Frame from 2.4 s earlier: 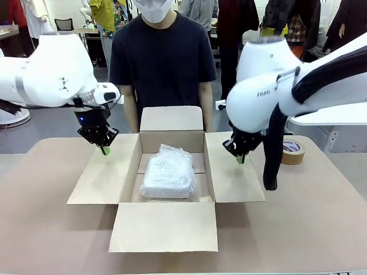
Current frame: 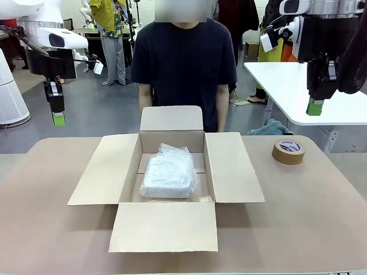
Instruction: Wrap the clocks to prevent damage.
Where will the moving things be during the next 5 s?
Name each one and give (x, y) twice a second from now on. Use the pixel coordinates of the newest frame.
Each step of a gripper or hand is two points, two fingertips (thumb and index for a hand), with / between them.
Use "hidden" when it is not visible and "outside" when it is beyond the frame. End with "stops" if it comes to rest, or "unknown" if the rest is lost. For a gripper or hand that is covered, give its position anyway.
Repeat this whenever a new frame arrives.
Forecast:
hand on the left: outside outside outside outside (161, 102)/(158, 104) (149, 130)/(143, 133) (129, 177)/(118, 182) (126, 173)/(121, 189) (150, 148)/(142, 170) (163, 155)/(145, 173) (162, 155)/(145, 174)
hand on the right: outside outside (200, 113)/(199, 119) (200, 111)/(198, 117) (188, 126)/(193, 130) (179, 137)/(190, 140) (179, 137)/(190, 141) (179, 137)/(190, 141) (180, 126)/(188, 130) (181, 115)/(186, 119) outside
robot's left gripper: (60, 125)/(60, 125) (56, 130)/(56, 130) (44, 116)/(44, 116) (45, 117)/(46, 117) stops

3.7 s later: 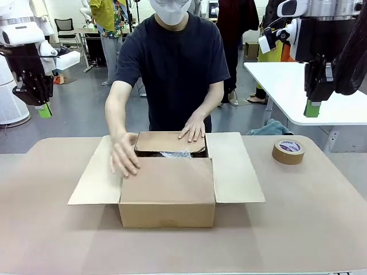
hand on the left: (136, 141)/(139, 167) (158, 152)/(144, 172) (162, 155)/(145, 174) stops
hand on the right: (179, 137)/(189, 141) (181, 119)/(187, 123) outside outside outside outside outside outside outside outside outside
robot's right gripper: (311, 116)/(311, 116) (311, 116)/(311, 116) (311, 116)/(311, 116) (311, 116)/(311, 116) (299, 117)/(299, 117) (296, 137)/(296, 137) (296, 135)/(296, 136) (291, 138)/(291, 138) (285, 161)/(285, 161) (269, 166)/(269, 166) (263, 167)/(263, 167)

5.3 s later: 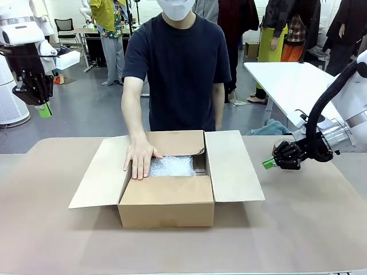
cardboard box: (167, 179) (167, 179) (167, 179) (167, 178) (167, 175) (164, 174) (160, 174) (155, 176) (151, 178) stops
hand on the left: (162, 158)/(146, 176) (162, 158)/(146, 176) (162, 158)/(146, 176) (161, 158)/(146, 176) (160, 159)/(146, 176) (160, 159)/(146, 176) (160, 159)/(146, 176) (159, 159)/(146, 176) (159, 159)/(146, 176) (159, 156)/(147, 173) (158, 116)/(155, 126)
robot's right gripper: (264, 166)/(264, 167) (254, 162)/(254, 162) (248, 169)/(248, 169) (243, 153)/(243, 153) (241, 144)/(241, 144) (225, 145)/(225, 145) (214, 137)/(214, 137) (207, 142)/(207, 142) (203, 152)/(203, 152) stops

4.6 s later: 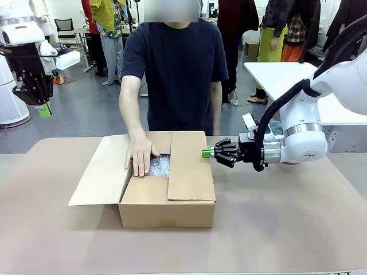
hand on the left: (159, 155)/(147, 172) (158, 106)/(157, 114) outside outside outside outside outside outside outside outside outside
robot's left gripper: (46, 117)/(47, 117) (46, 117)/(47, 117) (46, 117)/(47, 117) (46, 117)/(47, 117) (46, 117)/(47, 117) (46, 117)/(47, 117) (46, 117)/(47, 117) (50, 114)/(50, 113) (58, 154)/(58, 154) (60, 160)/(60, 160) (65, 157)/(65, 157)

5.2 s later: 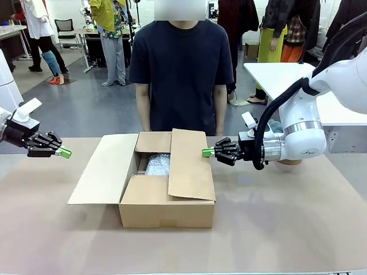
cardboard box: (149, 179) (149, 179) (149, 179) (150, 177) (159, 174) (167, 177) stops
brown packing tape roll: (288, 152) (288, 152) (288, 152) (288, 152) (288, 152) (288, 152) (288, 152) (288, 152) (288, 152) (272, 137) (238, 113)
hand on the right: outside outside outside outside outside outside outside outside (276, 142)/(288, 143) (261, 131)/(273, 134) (231, 110)/(240, 115)
robot's left gripper: (70, 156)/(70, 156) (82, 167)/(82, 167) (102, 174)/(103, 174) (110, 155)/(110, 155) (123, 156)/(123, 156) (134, 154)/(134, 154) (141, 156)/(141, 156) (145, 159)/(145, 158) stops

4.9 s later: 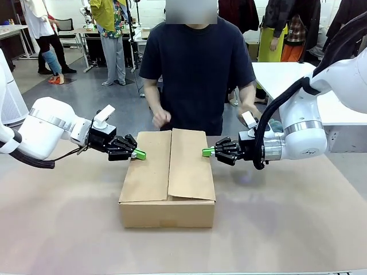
brown packing tape roll: (251, 118) (190, 92) (174, 113) (168, 124) (168, 133) (170, 137) (169, 138) (167, 138) (168, 139) (168, 133) (169, 127)
hand on the left: (170, 117)/(167, 121) (185, 71)/(184, 80) (173, 101)/(174, 107) (170, 145)/(171, 152) (170, 180)/(171, 188) (171, 196)/(170, 206) (171, 206)/(168, 214) (187, 201)/(175, 214) (191, 205)/(174, 218) stops
hand on the right: (241, 118)/(252, 123) (190, 78)/(193, 84) (175, 96)/(177, 101) (167, 108)/(173, 118) (166, 120)/(175, 132) (167, 128)/(177, 140) (167, 132)/(176, 143) (166, 130)/(175, 143) (170, 126)/(174, 138) (171, 121)/(174, 131) (171, 115)/(174, 123)

